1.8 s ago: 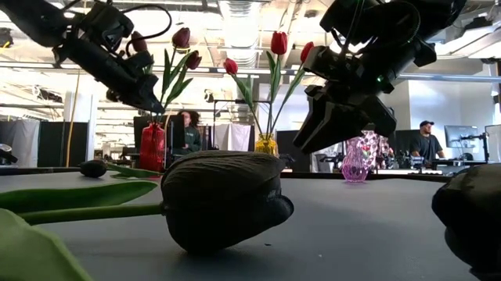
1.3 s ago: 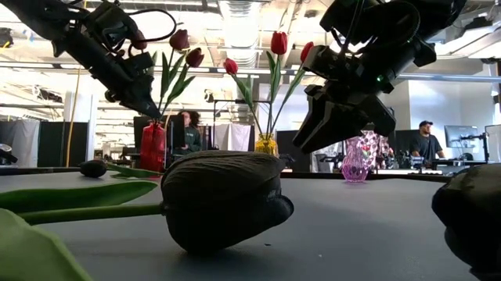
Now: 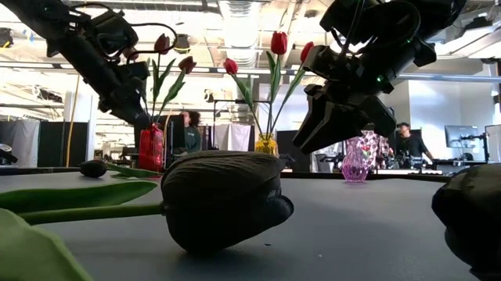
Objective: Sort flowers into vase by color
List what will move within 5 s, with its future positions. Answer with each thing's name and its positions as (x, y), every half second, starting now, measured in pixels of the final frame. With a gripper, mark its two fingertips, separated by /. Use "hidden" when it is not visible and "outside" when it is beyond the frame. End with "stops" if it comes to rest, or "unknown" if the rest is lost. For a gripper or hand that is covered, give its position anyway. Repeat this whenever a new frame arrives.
black tulip: (474, 217) (474, 217) (474, 217) (474, 217) (474, 217) (474, 217) (474, 217) (474, 217) (463, 217) (464, 95) (380, 14)
robot's left gripper: (145, 129)/(148, 128) (133, 121)/(136, 119) (116, 110)/(118, 103) (94, 125)/(91, 117) (161, 63)/(154, 54) (196, 69)/(189, 63) (206, 81)/(200, 75) (206, 81)/(199, 76) (213, 72)/(206, 69) (243, 45)/(240, 43) (237, 73)/(233, 72)
robot's right gripper: (302, 151)/(294, 144) (293, 138)/(286, 133) (299, 137)/(290, 132) (316, 150)/(304, 143) (390, 119)/(373, 121) outside outside outside outside outside (374, 22)/(374, 22)

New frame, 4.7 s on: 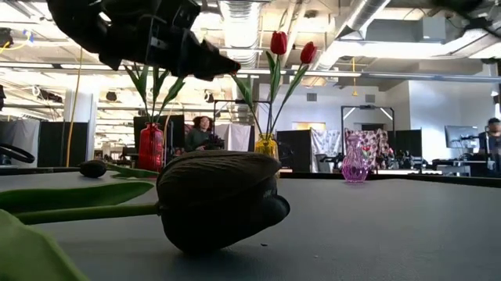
black tulip: (470, 14) (349, 19) (346, 40) (348, 50) (346, 58) (344, 66) (343, 82) (341, 100) (337, 107) stops
robot's left gripper: (239, 66)/(235, 65) (237, 73)/(233, 72) (237, 73)/(233, 72) (237, 72)/(234, 71) (237, 74)/(233, 73) (237, 74)/(233, 73) (236, 74)/(233, 73) (236, 75)/(232, 74) (237, 87)/(235, 85) (208, 128)/(209, 128) (188, 165)/(189, 172)
robot's right gripper: (445, 7)/(445, 7) (352, 40)/(352, 40) (348, 63)/(348, 63) (348, 79)/(348, 79) (347, 81)/(347, 81) (347, 86)/(347, 86) (347, 96)/(348, 97) (347, 112)/(353, 114) (350, 102)/(355, 104) (354, 76)/(354, 83) (355, 62)/(352, 70)

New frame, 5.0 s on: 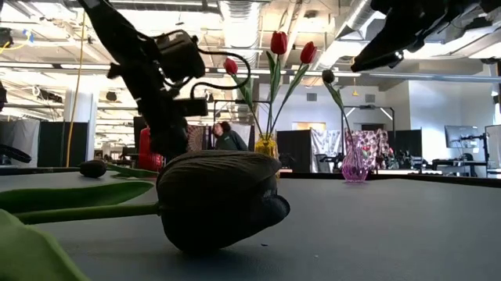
black tulip: (127, 171) (127, 171) (127, 171) (132, 167) (159, 150) (186, 132) (190, 118) (188, 104) (197, 92) (206, 80) (215, 69)
robot's left gripper: (188, 165)/(189, 172) (181, 174)/(181, 179) (176, 175)/(175, 180) (159, 184)/(159, 184) (170, 179)/(170, 179) (245, 119)/(245, 118) (250, 115)/(250, 115) (251, 112)/(251, 112) (250, 113)/(250, 113) (249, 114)/(251, 111) (249, 85)/(253, 68)
robot's right gripper: (355, 62)/(352, 70) (352, 73)/(348, 79) (347, 77)/(343, 83) (348, 76)/(344, 82) (350, 67)/(344, 74) (350, 92)/(337, 89) (296, 100)/(286, 83) (274, 118)/(267, 103) (274, 117)/(271, 111) (275, 121)/(275, 121) (295, 113)/(295, 113)

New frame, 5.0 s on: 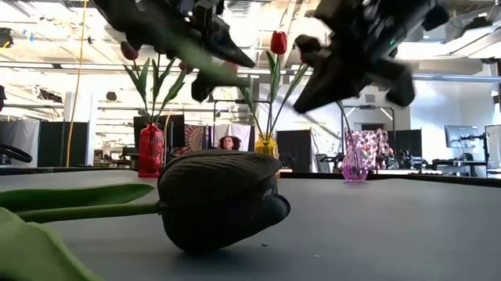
black tulip: (215, 69) (290, 45) (332, 37) (328, 49) (332, 53) (335, 57) (337, 61) (334, 64) (332, 68) (332, 75) (335, 87)
robot's left gripper: (249, 85)/(253, 68) (240, 76)/(241, 65) (240, 66)/(239, 54) (239, 61)/(237, 48) (239, 63)/(238, 51) (240, 61)/(239, 48) (239, 64)/(238, 52) stops
robot's right gripper: (295, 113)/(295, 113) (327, 40)/(327, 40) (333, 55)/(333, 55) (341, 85)/(341, 85) (351, 85)/(351, 85) (345, 94)/(345, 94) (344, 95)/(344, 95) (343, 104)/(344, 104) (343, 106)/(344, 106) (343, 107)/(344, 107) (342, 113)/(345, 113)

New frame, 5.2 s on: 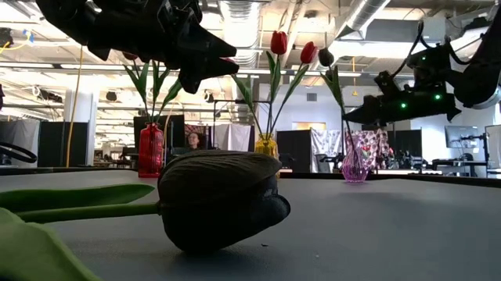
black tulip: (153, 209) (153, 209) (153, 209) (153, 209) (153, 209) (154, 206) (155, 204) (195, 152) (212, 41) (251, 27) (296, 37)
robot's left gripper: (237, 68)/(236, 54) (231, 77)/(226, 61) (173, 93)/(152, 74) (93, 100)/(44, 67) outside outside outside outside (157, 47)/(157, 47) (250, 25)/(250, 25) (297, 47)/(297, 47)
robot's right gripper: (342, 119)/(346, 120) (346, 114)/(352, 114) (349, 101)/(345, 103) (365, 65)/(352, 69) (367, 64)/(354, 65) (365, 63)/(352, 64) (365, 65)/(353, 65) (364, 63)/(352, 63) (366, 62)/(353, 64) (348, 43)/(339, 52) (326, 25)/(316, 38)

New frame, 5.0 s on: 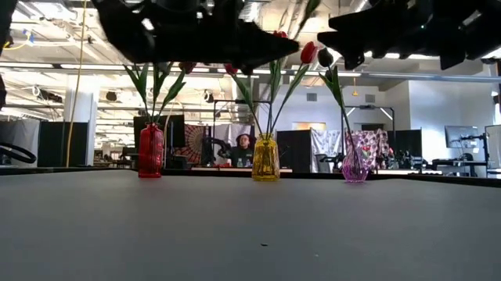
black tulip: (296, 37) (307, 39) (311, 35) (326, 31) (326, 31) (341, 34) (356, 37) (363, 41) (359, 50) (355, 65) (362, 82)
robot's left gripper: (297, 47)/(297, 47) (314, 41)/(314, 41) (315, 35)/(315, 35) (330, 39)/(330, 39) (331, 33)/(331, 33) (328, 38)/(331, 35) (297, 89)/(301, 87) (280, 116)/(282, 113) stops
robot's right gripper: (326, 25)/(316, 38) (325, 25)/(315, 36) (321, 20)/(315, 29) (321, 17)/(316, 26) (319, 22)/(316, 27) (318, 26)/(318, 26) (345, 38)/(345, 38) (361, 58)/(361, 58) (354, 71)/(355, 71) (350, 82)/(350, 83) (356, 100)/(358, 101)

